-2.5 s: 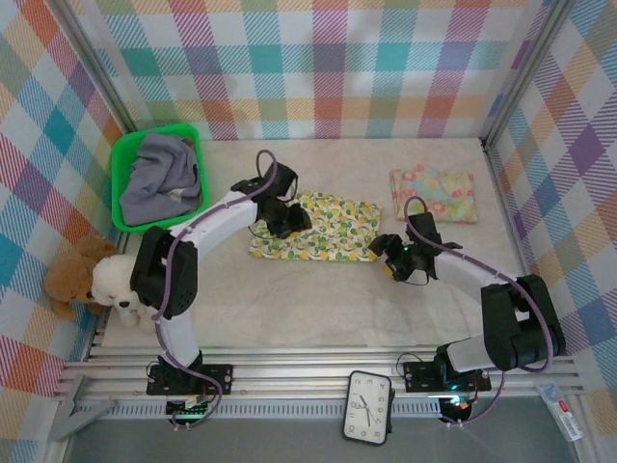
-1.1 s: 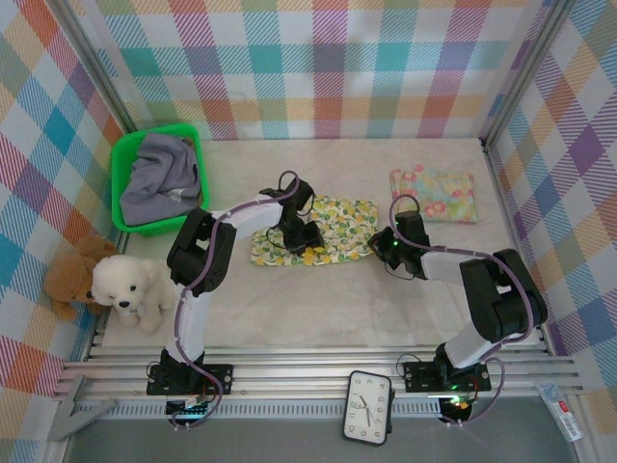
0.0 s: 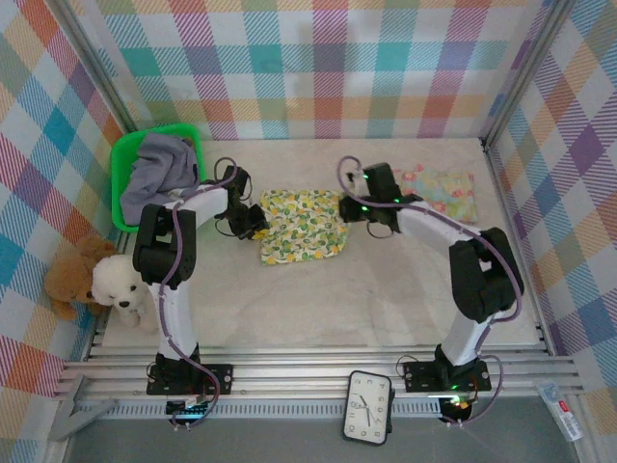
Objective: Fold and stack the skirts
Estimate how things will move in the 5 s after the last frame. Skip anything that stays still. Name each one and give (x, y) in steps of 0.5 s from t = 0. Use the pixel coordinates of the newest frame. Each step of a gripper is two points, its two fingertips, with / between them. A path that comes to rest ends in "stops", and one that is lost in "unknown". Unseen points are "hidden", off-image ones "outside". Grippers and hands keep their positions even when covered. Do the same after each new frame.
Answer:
lemon print skirt: (304, 226) (295, 227) (292, 231) (291, 231) (291, 232) (293, 240) (295, 245) (296, 248) (296, 248) (298, 246) (299, 244)
robot's left gripper: (263, 235)/(266, 233) (263, 235)/(266, 233) (258, 235)/(265, 230) (252, 219)/(259, 213) (273, 252)/(280, 247) (261, 245)/(270, 241) (261, 227)/(281, 217) (251, 246)/(277, 227) (255, 247)/(269, 237) (262, 250)/(263, 249) (262, 250)/(262, 250)
robot's right gripper: (340, 209)/(341, 209) (279, 234)/(280, 233) (274, 240)/(278, 238) (301, 208)/(302, 207) (309, 208)/(310, 208) (320, 238)/(326, 240) (318, 217)/(343, 230) (309, 219)/(332, 217) (311, 223)/(322, 221) (310, 216)/(311, 215) (305, 210)/(311, 209)

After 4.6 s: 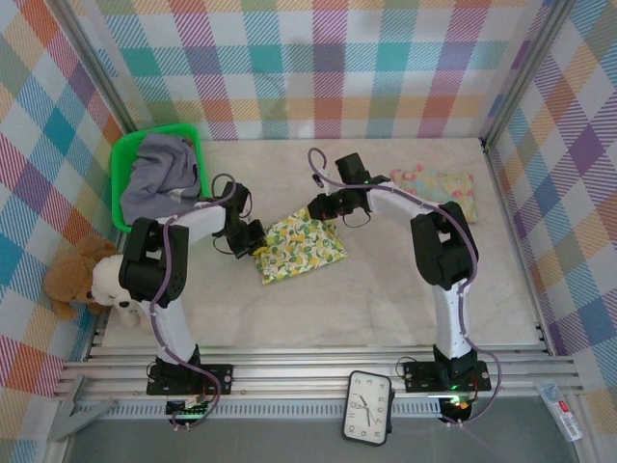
robot's left gripper: (262, 250)/(262, 250) (262, 250)/(262, 250) (263, 250)/(263, 249) (257, 249)/(261, 246) (257, 229)/(263, 224) (262, 244)/(269, 237) (260, 244)/(270, 235) (257, 242)/(269, 229) (229, 232)/(248, 206) (209, 238)/(228, 209) (215, 241)/(233, 213)
robot's right gripper: (309, 214)/(309, 214) (308, 206)/(316, 205) (315, 212)/(316, 212) (302, 232)/(302, 232) (298, 232)/(299, 233) (294, 220)/(304, 223) (295, 230)/(312, 234) (294, 235)/(316, 238) (283, 239)/(313, 234) (275, 250)/(303, 236) (279, 257)/(307, 243)

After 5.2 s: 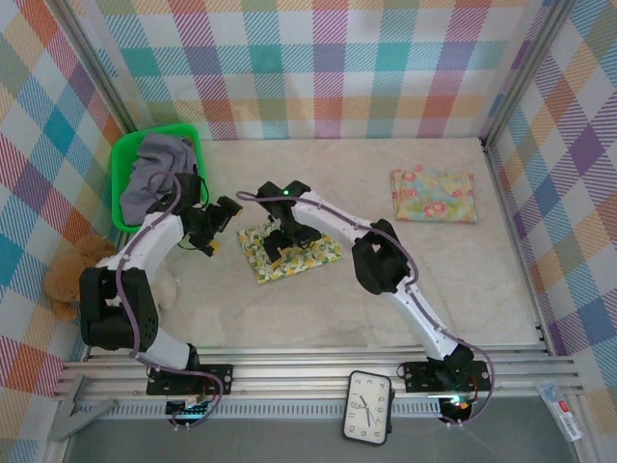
lemon print skirt: (289, 247) (291, 246) (290, 246) (289, 247) (307, 235) (353, 211) (393, 192) (411, 184) (428, 181) (430, 192) (433, 192)
robot's left gripper: (221, 243)/(239, 215) (255, 252)/(273, 225) (250, 258)/(270, 233) (250, 258)/(270, 234) (244, 256)/(265, 232) (233, 249)/(255, 225) (234, 251)/(255, 227) (234, 252)/(255, 228) (234, 252)/(255, 228) (233, 257)/(255, 233) (231, 258)/(254, 234)
robot's right gripper: (279, 258)/(307, 244) (313, 212)/(342, 216) (313, 226)/(335, 233) (308, 236)/(317, 241) (316, 234)/(317, 234) (374, 198)/(375, 198) (414, 173)/(415, 173) (427, 162)/(428, 162) (444, 170)/(445, 170) (449, 186)/(450, 186) (455, 187)/(460, 186)

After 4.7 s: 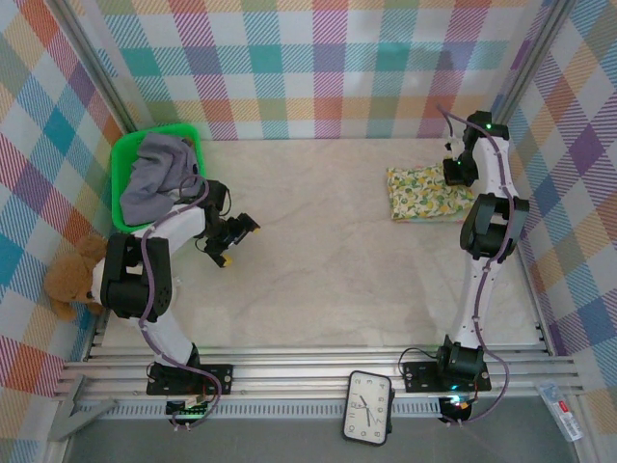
gray-purple skirt: (160, 179) (160, 179) (160, 179) (160, 179) (160, 179) (161, 179) (162, 179) (160, 155) (212, 167) (283, 198) (318, 213)
robot's left gripper: (232, 258)/(254, 235) (231, 258)/(253, 234) (228, 242)/(251, 218) (209, 225)/(235, 202) (153, 187)/(182, 167) (176, 186)/(188, 170) (185, 186)/(185, 186) (159, 90)/(159, 90) (211, 98)/(211, 97) (342, 162)/(343, 162) (322, 190)/(350, 182)
robot's right gripper: (453, 185)/(454, 184) (450, 186)/(472, 185) (428, 188)/(459, 194) (427, 203)/(459, 210) (429, 174)/(459, 189) (419, 194)/(445, 211) (419, 198)/(444, 216) (422, 189)/(443, 209) (422, 184)/(441, 203) (405, 192)/(420, 209) (375, 213)/(393, 230)

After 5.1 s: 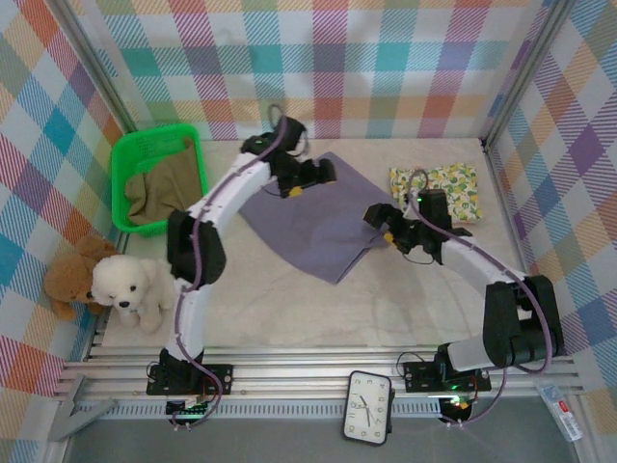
gray-purple skirt: (321, 212) (321, 212) (322, 212) (324, 212) (324, 212) (296, 192) (282, 205) (293, 216) (314, 221) stops
robot's left gripper: (301, 191)/(330, 180) (232, 212)/(249, 199) (238, 215)/(248, 207) (244, 210)/(244, 210) (243, 207)/(244, 207) (217, 115)/(217, 114) (203, 123)/(204, 123) (240, 145)/(241, 144) (250, 180)/(277, 161) (266, 245)/(290, 224) (261, 264)/(284, 239)
robot's right gripper: (364, 218)/(384, 235) (317, 249)/(343, 246) (315, 280)/(333, 265) (329, 288)/(339, 272) (334, 270)/(334, 270) (376, 180)/(377, 179) (393, 183)/(394, 183) (383, 180)/(383, 180) (365, 181)/(395, 186) (355, 211)/(377, 228) (353, 238)/(377, 256)

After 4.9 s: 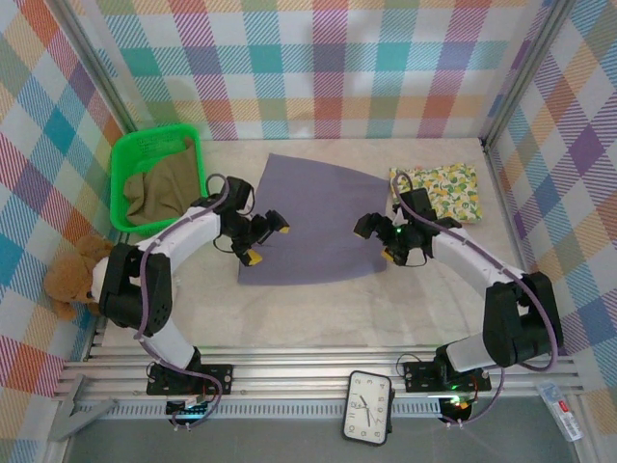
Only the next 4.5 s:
robot's left gripper: (262, 257)/(285, 233) (255, 274)/(279, 251) (241, 276)/(267, 256) (215, 286)/(239, 262) (229, 294)/(241, 279) (234, 291)/(243, 280) (235, 290)/(240, 284) (237, 283)/(238, 282) stops
robot's right gripper: (356, 233)/(380, 252) (347, 250)/(373, 267) (344, 250)/(369, 267) (352, 232)/(376, 248) (355, 232)/(380, 248) (357, 233)/(382, 250) (359, 240)/(385, 257) (360, 240)/(385, 257) (365, 248)/(392, 264) (371, 263)/(394, 280)

